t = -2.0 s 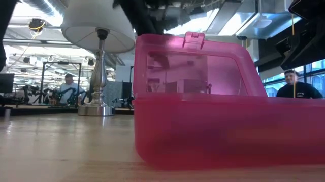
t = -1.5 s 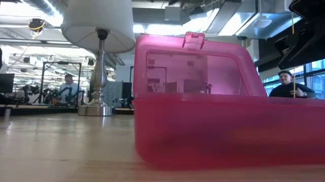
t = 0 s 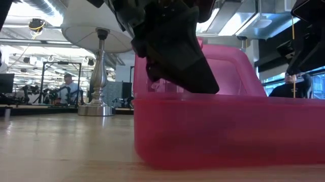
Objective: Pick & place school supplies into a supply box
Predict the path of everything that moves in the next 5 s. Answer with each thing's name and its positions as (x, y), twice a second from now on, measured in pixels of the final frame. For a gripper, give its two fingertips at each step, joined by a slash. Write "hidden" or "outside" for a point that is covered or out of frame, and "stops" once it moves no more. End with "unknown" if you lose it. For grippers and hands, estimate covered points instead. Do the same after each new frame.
robot's left gripper: (212, 95)/(215, 92) (211, 94)/(216, 88) (187, 4)/outside outside outside (122, 25)/(119, 18) (122, 26)/(120, 20) stops
robot's right gripper: (302, 67)/(291, 70) (302, 67)/(292, 70) (303, 67)/(292, 70) (303, 68)/(292, 70) (302, 71)/(291, 73) (282, 61)/(274, 64) (243, 21)/(242, 23) (233, 40)/(235, 40) (222, 62)/(224, 63) (220, 78)/(222, 78) (217, 90)/(218, 90)

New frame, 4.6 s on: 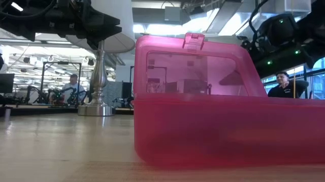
robot's right gripper: (219, 79)/(220, 79) (216, 91)/(218, 91) (218, 100)/(220, 99) (217, 99)/(221, 98) (214, 98)/(217, 98) (204, 104)/(208, 103) (202, 118)/(207, 117) (204, 120)/(205, 120) (204, 110)/(205, 110) (205, 61)/(206, 61) (214, 3)/(214, 4)

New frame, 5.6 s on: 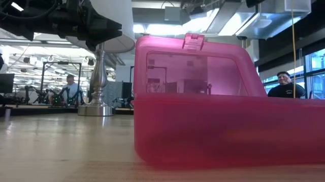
robot's left gripper: (122, 32)/(122, 26) (122, 32)/(122, 26) (122, 32)/(122, 26) (122, 32)/(122, 26) (121, 20)/(118, 12) (120, 12)/(117, 5) outside outside outside (144, 39)/(144, 39) (163, 113)/(163, 113)
robot's right gripper: outside (252, 30)/(249, 32) (259, 90)/(256, 90) (265, 93)/(258, 93) (292, 37)/(283, 40) (295, 45)/(288, 47) (280, 45)/(276, 47) (280, 70)/(277, 71) (277, 71)/(275, 72) (248, 56)/(248, 56) (232, 53)/(232, 53)

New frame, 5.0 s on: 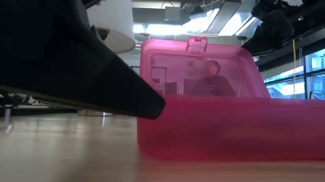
pink translucent supply box: (230, 106) (231, 105) (230, 92) (231, 85) (231, 115) (220, 117) (215, 117) stops
robot's left gripper: (163, 113)/(163, 113) (160, 123)/(160, 123) (161, 121)/(161, 121) (162, 119)/(162, 119) (160, 125)/(160, 125) (155, 116)/(155, 116) (155, 25)/(155, 25) outside (116, 10)/(116, 10) (85, 34)/(85, 34) (78, 37)/(78, 37)
robot's right gripper: (232, 53)/(232, 53) (232, 51)/(231, 52) (250, 45)/(245, 49) (272, 45)/(264, 51) (283, 83)/(273, 88) (274, 95)/(263, 99) (272, 65)/(260, 71) (287, 12)/(273, 21) (286, 17)/(276, 23) (276, 34)/(269, 38) (267, 39)/(262, 43)

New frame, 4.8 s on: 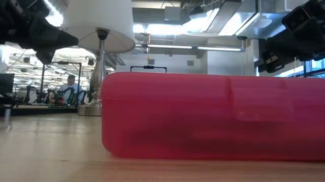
robot's left gripper: (79, 41)/(78, 40) (83, 37)/(83, 37) (83, 45)/(83, 45) stops
robot's right gripper: (271, 37)/(266, 41) (261, 41)/(257, 44) (257, 47)/(253, 50) (254, 57)/(251, 59) (253, 42)/(251, 45) stops

